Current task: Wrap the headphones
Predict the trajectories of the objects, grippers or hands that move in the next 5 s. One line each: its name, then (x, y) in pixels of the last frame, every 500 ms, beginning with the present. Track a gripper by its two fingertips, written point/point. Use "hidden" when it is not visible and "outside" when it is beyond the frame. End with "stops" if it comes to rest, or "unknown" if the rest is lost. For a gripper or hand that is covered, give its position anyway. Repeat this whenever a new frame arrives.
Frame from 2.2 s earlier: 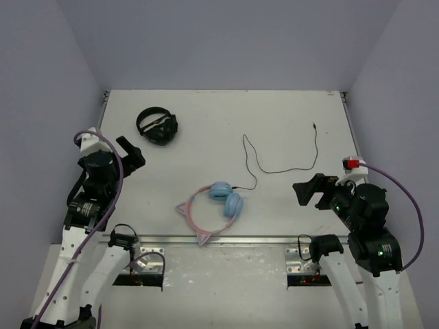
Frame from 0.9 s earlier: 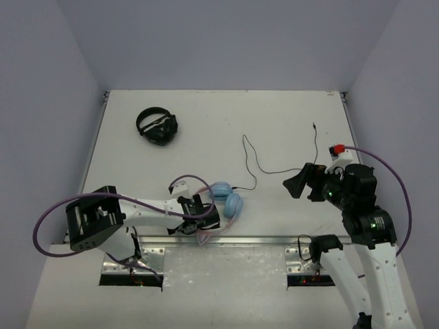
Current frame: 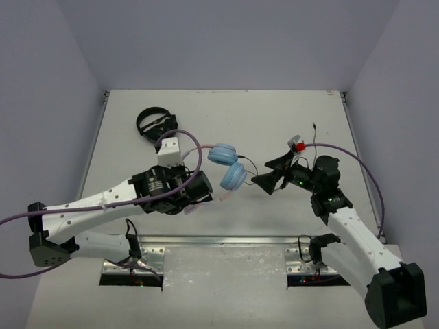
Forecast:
pink and blue cat-ear headphones: (214, 173) (215, 148) (214, 122) (205, 110) (221, 157) (228, 184) (230, 201) (234, 207) (236, 194) (237, 149) (236, 103)
thin black headphone cable: (283, 169) (281, 163) (282, 152) (277, 148) (286, 152) (280, 168) (271, 174) (270, 175) (272, 172) (259, 146) (242, 121)
robot's left gripper: (176, 177)/(177, 177) (176, 145)/(177, 145) (176, 124)/(177, 124) (170, 111)/(171, 110) (201, 135)/(201, 136) (212, 155)/(212, 156) (227, 174)/(227, 175) (232, 176)/(233, 177) (224, 160)/(224, 162) (216, 139)/(216, 140) (191, 86)/(192, 86)
robot's right gripper: (252, 177)/(264, 164) (242, 170)/(250, 158) (235, 154)/(236, 152) (251, 169)/(251, 169) (274, 155)/(274, 155) (264, 170)/(264, 170) (257, 161)/(257, 161) (261, 153)/(261, 153) (258, 153)/(258, 153) (240, 149)/(240, 149) (216, 165)/(216, 165)

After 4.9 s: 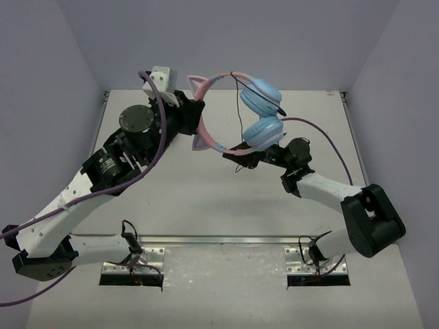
pink and blue cat-ear headphones: (239, 113) (226, 92) (211, 101) (195, 77) (193, 81) (203, 97) (214, 119) (222, 154) (224, 160) (221, 148) (220, 129)
thin black headphone cable: (248, 123) (230, 121) (222, 132) (206, 137) (205, 139) (215, 134) (227, 138) (241, 152) (242, 151) (240, 144) (233, 129)
robot's left gripper: (201, 102)/(202, 102) (180, 91)/(181, 91) (172, 99)/(174, 98) (155, 85)/(157, 85) (152, 84)/(154, 83) (167, 97)/(168, 97) (185, 105)/(186, 105) (207, 131)/(208, 132) (213, 131)/(214, 132) (201, 119)/(201, 120) (195, 99)/(196, 100)
robot's right gripper: (223, 153)/(223, 153) (219, 184)/(219, 184) (216, 191)/(216, 191) (206, 209)/(206, 209) (214, 214)/(214, 214) (222, 197)/(222, 197) (225, 156)/(225, 156) (245, 124)/(245, 124) (269, 113)/(269, 113) (260, 116)/(260, 116) (238, 128)/(239, 127)

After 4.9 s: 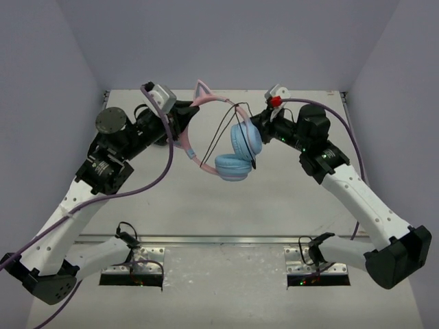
pink and blue cat-ear headphones: (221, 136) (217, 104) (213, 75) (210, 88) (214, 122) (223, 148) (228, 164) stops
thin black headphone cable: (235, 133) (226, 113) (217, 94) (212, 104) (219, 127) (228, 152) (233, 166) (234, 164) stops
robot's left gripper: (196, 104)/(197, 105) (178, 70)/(179, 70) (170, 65)/(172, 65) (167, 81)/(169, 81) (185, 109)/(186, 109) (208, 126)/(209, 127) (219, 136)/(220, 137) (221, 136)/(221, 137) (220, 136)/(221, 137) (217, 130)/(218, 131) (219, 135)/(220, 136)
robot's right gripper: (244, 121)/(245, 120) (213, 149)/(213, 149) (203, 173)/(203, 173) (198, 171)/(198, 171) (214, 166)/(214, 166) (231, 167)/(231, 167) (245, 148)/(245, 147) (251, 136)/(251, 136) (258, 134)/(258, 134) (258, 134)/(259, 134) (258, 144)/(262, 141)

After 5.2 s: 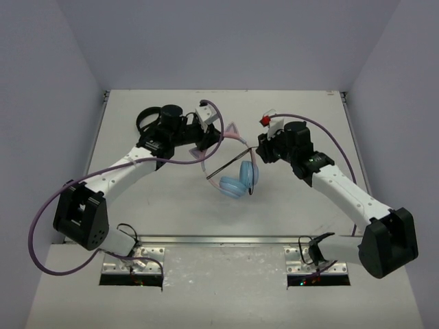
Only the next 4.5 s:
pink and blue cat-ear headphones: (229, 164) (230, 165) (232, 168) (234, 175) (238, 186) (241, 194) (240, 197) stops
thin black headphone cable: (236, 164) (237, 164) (239, 167) (240, 173) (243, 184) (245, 192) (244, 195) stops
robot's left gripper: (222, 136)/(223, 137) (226, 134)/(226, 135) (227, 136)/(228, 137) (235, 143)/(235, 144) (248, 160)/(248, 161) (249, 167)/(249, 168) (248, 174)/(248, 175) (248, 160)/(252, 174) (183, 107)/(209, 109) (94, 154)/(122, 141)
robot's right gripper: (258, 149)/(264, 145) (259, 157)/(270, 153) (283, 161)/(303, 165) (285, 158)/(306, 162) (283, 178)/(301, 174) (283, 190)/(301, 182) (282, 193)/(298, 184) (282, 194)/(298, 185) (295, 182)/(319, 179) (309, 181)/(338, 178)

